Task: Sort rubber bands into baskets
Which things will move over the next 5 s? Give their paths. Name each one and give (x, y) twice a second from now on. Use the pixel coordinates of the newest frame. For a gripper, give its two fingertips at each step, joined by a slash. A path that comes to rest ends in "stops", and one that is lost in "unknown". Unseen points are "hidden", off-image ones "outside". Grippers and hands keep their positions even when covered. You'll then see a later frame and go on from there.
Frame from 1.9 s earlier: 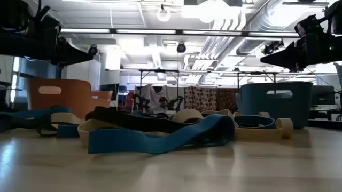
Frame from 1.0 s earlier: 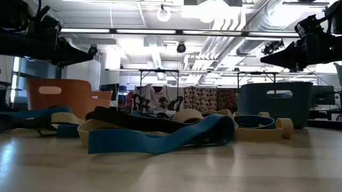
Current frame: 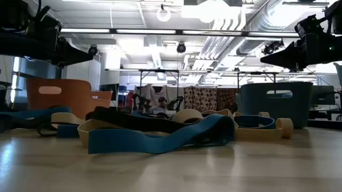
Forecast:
robot's right gripper: (261, 61)/(261, 61) (261, 61)/(261, 61) (261, 61)/(261, 61) (261, 60)/(261, 60) (261, 41)/(261, 41) (262, 38)/(262, 38) (261, 38)/(261, 38) (246, 38)/(246, 38) (214, 57)/(214, 57) (199, 87)/(202, 91) (202, 106)/(204, 108)

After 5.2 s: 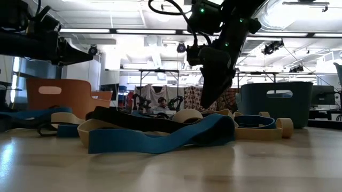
tan rubber band: (216, 117) (216, 117) (216, 117) (216, 117) (217, 117) (212, 114) (201, 98) (210, 77) (235, 61) hidden hidden
robot's right gripper: (203, 107)/(205, 108) (200, 104)/(202, 105) (195, 95)/(196, 98) (206, 99)/(208, 102) (204, 112)/(207, 113) (207, 121)/(210, 121) (192, 87)/(192, 87) (216, 51)/(216, 51) (239, 45)/(239, 45) (251, 88)/(251, 88) (245, 104)/(245, 104)

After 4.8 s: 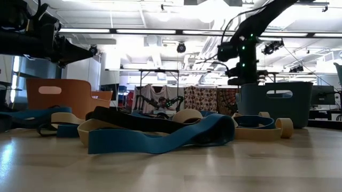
robot's right gripper: (249, 101)/(249, 101) (240, 104)/(240, 104) (243, 101)/(243, 101) (258, 104)/(258, 104) (259, 100)/(262, 98) (242, 79)/(242, 79) (248, 80)/(248, 80) (266, 89)/(266, 89) (273, 86)/(273, 86) (257, 69)/(257, 69) (234, 80)/(236, 83)

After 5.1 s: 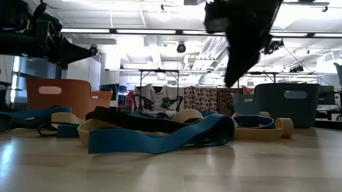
tan rubber band: (140, 128) (140, 128) (140, 128) (139, 125) (143, 106) (176, 82) (210, 67) (241, 65) (256, 87) hidden hidden
blue rubber band: (162, 137) (162, 137) (162, 137) (161, 139) (163, 141) (169, 146) (171, 148) stops
black rubber band: (149, 123) (149, 123) (149, 123) (150, 122) (159, 116) (185, 122) (195, 124) stops
robot's left gripper: (93, 55)/(93, 55) (93, 55)/(93, 55) (93, 55)/(93, 55) (93, 55)/(93, 55) (93, 55)/(93, 55) (91, 49)/(91, 49) (88, 50)/(88, 50) (89, 51)/(89, 51) (90, 52)/(90, 52) (88, 48)/(88, 48) (82, 48)/(82, 48)
robot's right gripper: (224, 85)/(225, 88) (197, 97)/(192, 100) (200, 108)/(193, 111) (197, 120)/(196, 120) (177, 65)/(177, 65) (186, 44)/(186, 44) (214, 37)/(214, 37) (247, 48)/(247, 48) (259, 84)/(259, 84) (257, 88)/(261, 86) (241, 68)/(242, 68)

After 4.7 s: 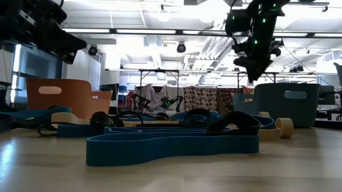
tan rubber band: hidden hidden hidden hidden hidden hidden hidden (21, 89) (100, 77) (139, 59) (137, 52)
robot's left gripper: (85, 45)/(85, 45) (78, 47)/(78, 47) (0, 59)/(0, 59) outside outside outside outside (65, 72)/(65, 72) (134, 38)/(134, 38) (151, 28)/(151, 28) (155, 20)/(155, 20)
robot's right gripper: (250, 82)/(254, 80) (239, 62)/(239, 62) (235, 54)/(235, 54) (234, 51)/(234, 51) (234, 51)/(234, 51) (234, 51)/(234, 51) (233, 51)/(234, 51) (228, 49)/(228, 49) (206, 59)/(207, 60) (151, 51)/(156, 58) (135, 32)/(141, 42)

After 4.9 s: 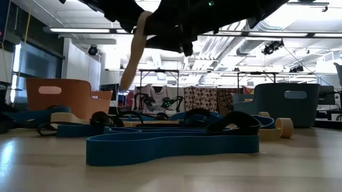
tan rubber band: (135, 52) (145, 55) (156, 58) (204, 53) (247, 69) (262, 93) hidden hidden hidden hidden hidden
robot's left gripper: (154, 22)/(154, 22) (156, 17)/(155, 15) (158, 19)/(154, 13) (147, 16)/(142, 7) (137, 17)/(132, 9) (133, 27)/(127, 19) (128, 42)/(124, 35) (120, 51)/(115, 45) (93, 61)/(83, 55) (70, 99)/(51, 99) (61, 124)/(42, 126)
robot's right gripper: (135, 33)/(142, 44) (140, 40)/(141, 41) (161, 47)/(161, 47) (209, 41)/(209, 41) (248, 58)/(248, 58) (265, 86)/(265, 86) (265, 94)/(270, 91) (243, 73)/(244, 72) (221, 48)/(221, 48) (219, 36)/(219, 36) (219, 36)/(219, 36)

